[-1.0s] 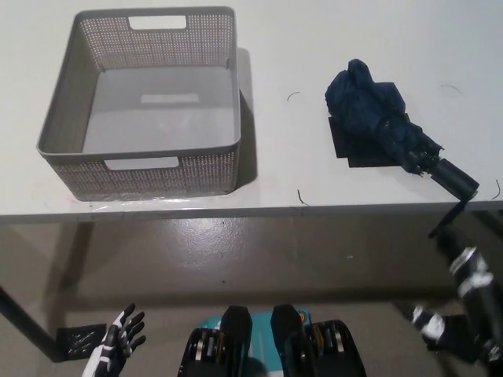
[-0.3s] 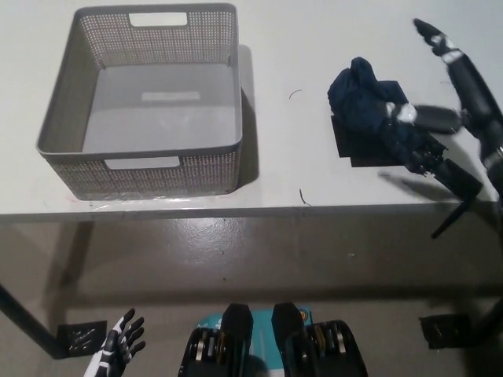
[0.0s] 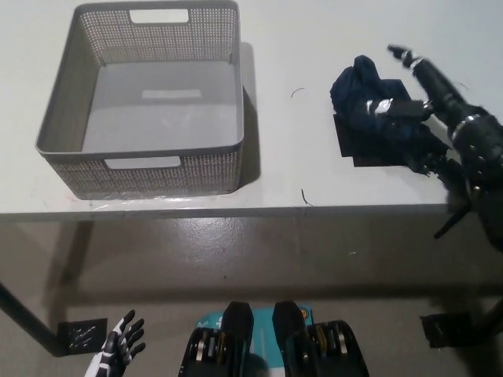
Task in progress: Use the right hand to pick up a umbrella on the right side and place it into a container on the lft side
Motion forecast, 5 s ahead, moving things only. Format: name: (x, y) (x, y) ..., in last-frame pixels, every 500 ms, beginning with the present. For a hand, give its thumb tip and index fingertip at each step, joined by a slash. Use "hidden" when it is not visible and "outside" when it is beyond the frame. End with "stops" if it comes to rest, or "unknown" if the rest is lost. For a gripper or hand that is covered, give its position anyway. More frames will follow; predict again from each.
navy folded umbrella: (395, 124) (395, 124) (398, 123) (402, 121) (374, 84) (272, 11) (152, 13) (151, 52) (185, 64) (185, 82) (178, 99)
left robot hand: (113, 332)/(133, 311) (111, 331)/(131, 308) (108, 328)/(130, 306) (107, 323)/(129, 298) (105, 322)/(127, 297) (106, 325)/(128, 300) (109, 329)/(132, 305) (118, 319)/(143, 293) (136, 304)/(163, 280) (151, 303)/(178, 282) (155, 309)/(183, 289)
right robot hand: (357, 107)/(389, 47) (381, 142)/(411, 97) (389, 147)/(412, 114) (399, 144)/(417, 115) (371, 106)/(390, 77) (265, 36)/(287, 6) (151, 37)/(173, 11) (157, 84)/(174, 46) (180, 95)/(200, 45) (180, 97)/(204, 35) outside

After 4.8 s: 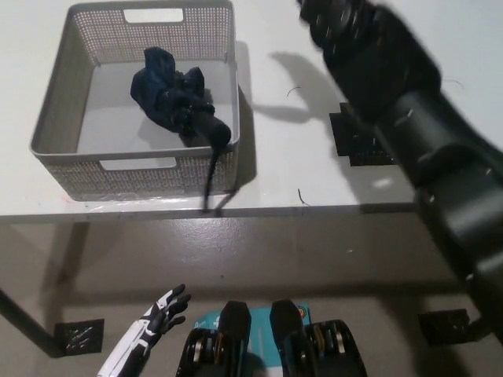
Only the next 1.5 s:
left robot hand: (156, 306)/(184, 285) (155, 315)/(183, 295) (153, 326)/(180, 307) (150, 343)/(176, 324)
right robot hand: outside outside (317, 88)/(358, 36) (405, 247)/(431, 181)

